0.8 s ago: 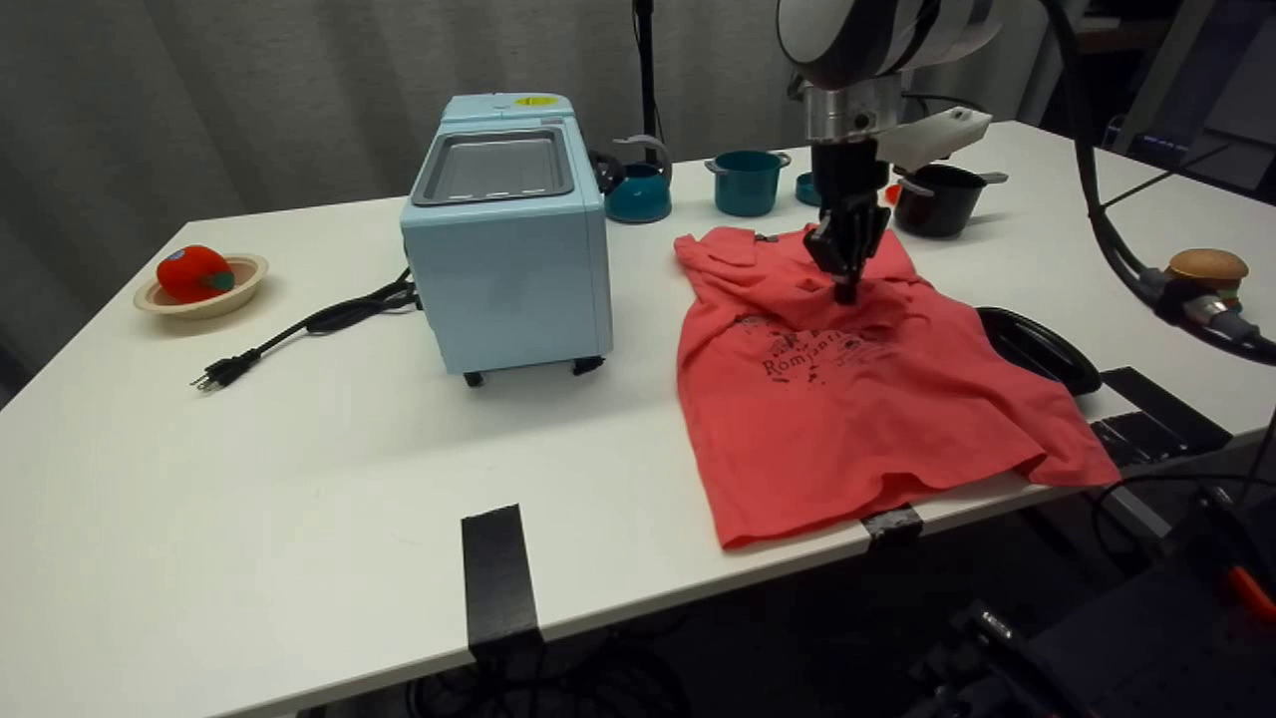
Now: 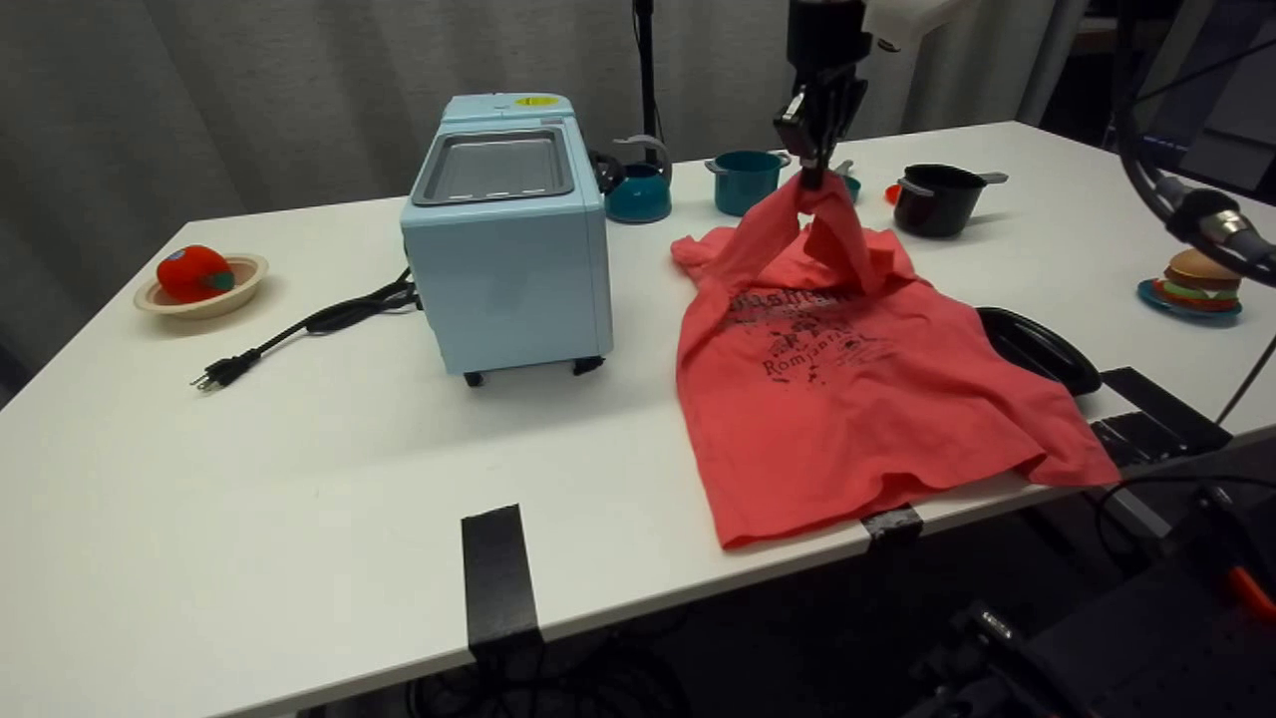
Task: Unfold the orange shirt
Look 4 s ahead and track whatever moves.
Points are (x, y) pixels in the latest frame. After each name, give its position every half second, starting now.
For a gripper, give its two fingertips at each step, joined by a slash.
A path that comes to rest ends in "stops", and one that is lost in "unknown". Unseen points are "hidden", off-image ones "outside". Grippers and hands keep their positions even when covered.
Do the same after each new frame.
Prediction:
gripper: (816, 184)/(814, 186) (782, 146)/(780, 148) (721, 135)/(719, 137) (677, 155)/(668, 163) (683, 149)/(650, 178) (712, 136)/(670, 172) (785, 127)/(743, 161) (862, 87)/(816, 121) (888, 79)/(839, 113)

